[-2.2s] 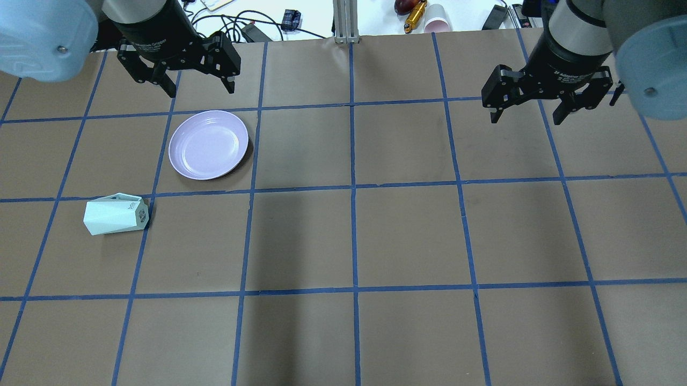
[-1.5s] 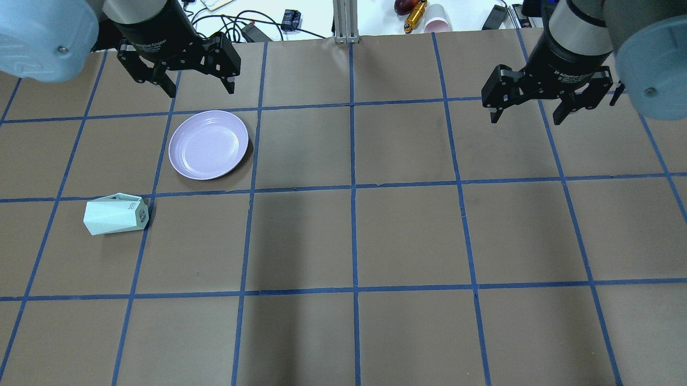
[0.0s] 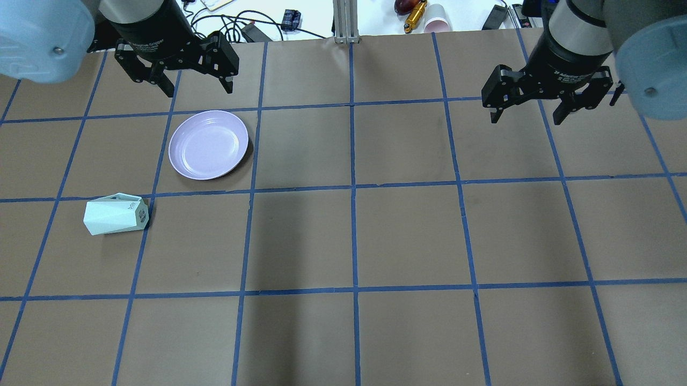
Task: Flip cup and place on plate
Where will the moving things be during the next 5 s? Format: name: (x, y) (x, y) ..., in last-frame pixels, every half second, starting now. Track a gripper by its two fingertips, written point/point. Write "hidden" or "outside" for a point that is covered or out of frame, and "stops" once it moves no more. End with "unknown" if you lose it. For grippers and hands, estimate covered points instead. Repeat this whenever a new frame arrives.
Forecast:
robot's left gripper: (175, 93)/(229, 89) (171, 97)/(224, 93) (136, 105)/(187, 101) (110, 131)/(157, 124) (96, 144)/(140, 139) (78, 150)/(119, 148) (52, 162)/(90, 160) (38, 172)/(71, 167) (36, 181)/(62, 174) (38, 192)/(58, 185) (47, 201)/(60, 191)

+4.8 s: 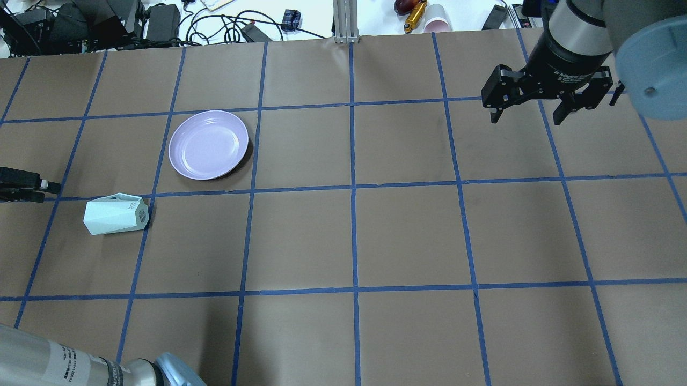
robot's left gripper: (43, 198)/(59, 189) (53, 206)/(61, 193) (65, 209)/(67, 195) (76, 214)/(75, 199) (88, 215)/(82, 200) (95, 218)/(88, 201) (103, 218)/(95, 201) (107, 219)/(99, 202) (113, 217)/(105, 201) (118, 216)/(110, 200) (119, 216)/(112, 200)

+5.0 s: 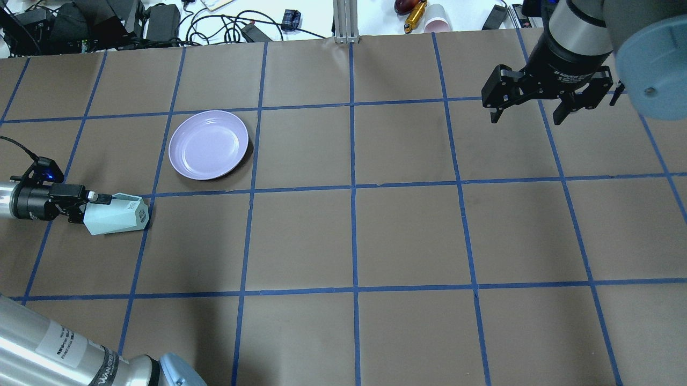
mint green faceted cup: (116, 216) (116, 215) (116, 214) (116, 214) (110, 206) (104, 198) (108, 185) (111, 172) (119, 158) (143, 138) (163, 131)
robot's left gripper: (119, 216)/(112, 200) (120, 215)/(113, 200) (122, 211)/(120, 206) (122, 208)/(121, 205) (117, 201)/(117, 199) (111, 189)/(111, 187) (113, 173)/(113, 172) (122, 167)/(123, 166) (137, 158)/(139, 157) (163, 142)/(165, 142) (185, 133)/(188, 134)

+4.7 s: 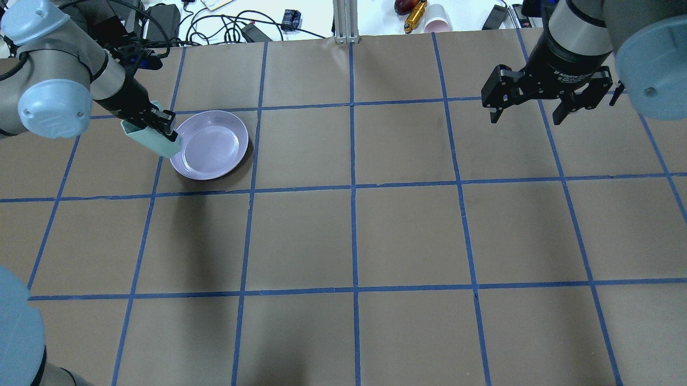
mint green faceted cup: (152, 131) (170, 131) (187, 132) (197, 134) (199, 137) stops
robot's left gripper: (171, 138)/(173, 138) (193, 133)/(196, 133) (207, 136)/(210, 136) (215, 140)/(217, 140) (214, 143)/(216, 144) (215, 145)/(217, 146) (216, 148)/(218, 149) (211, 147)/(224, 152) (200, 139)/(231, 151) (198, 134)/(230, 146) (185, 128)/(221, 139)

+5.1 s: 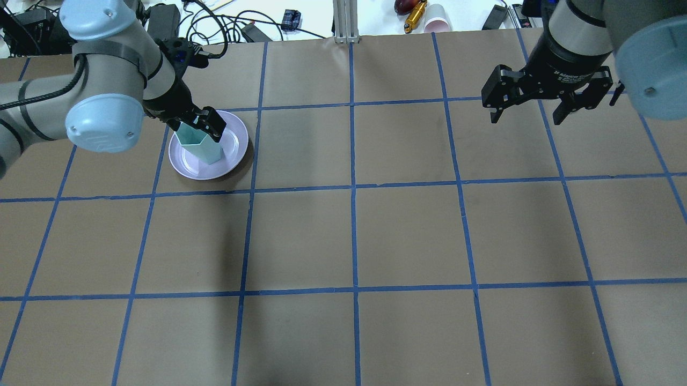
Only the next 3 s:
robot's left gripper: (180, 128)/(218, 138) (161, 130)/(207, 131) (152, 131)/(205, 128) (164, 109)/(220, 109) (159, 103)/(214, 102) (156, 100)/(211, 96) (156, 101)/(211, 97)

